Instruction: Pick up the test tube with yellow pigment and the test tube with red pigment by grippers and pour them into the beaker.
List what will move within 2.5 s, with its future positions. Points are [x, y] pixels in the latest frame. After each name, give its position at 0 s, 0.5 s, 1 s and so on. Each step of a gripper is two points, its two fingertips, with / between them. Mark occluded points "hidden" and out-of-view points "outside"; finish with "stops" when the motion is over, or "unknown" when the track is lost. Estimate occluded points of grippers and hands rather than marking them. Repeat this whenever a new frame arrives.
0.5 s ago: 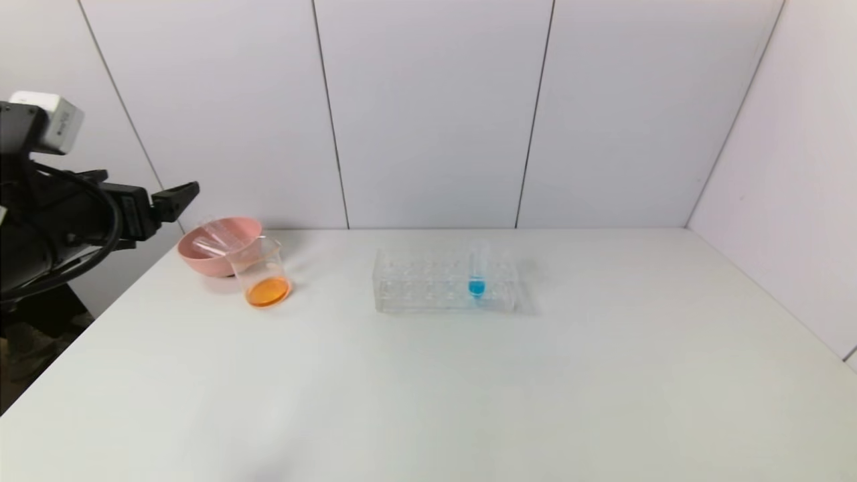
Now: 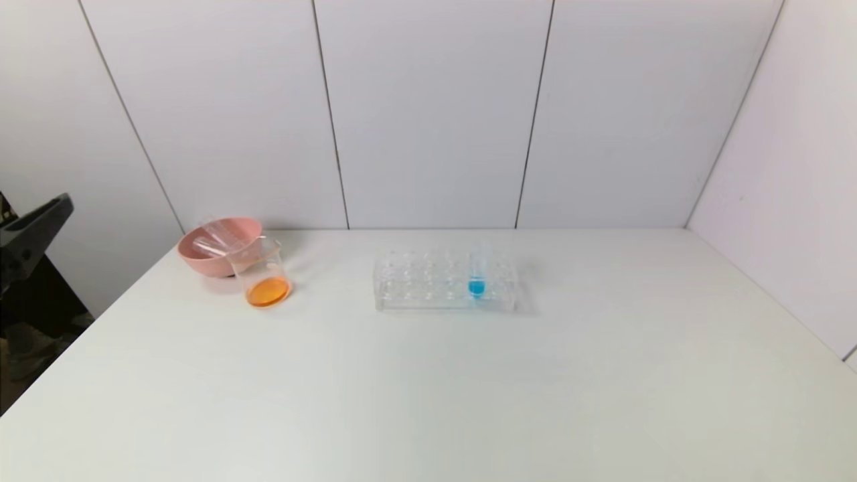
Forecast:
robot's left gripper: outside/[65, 196] outside outside outside stops

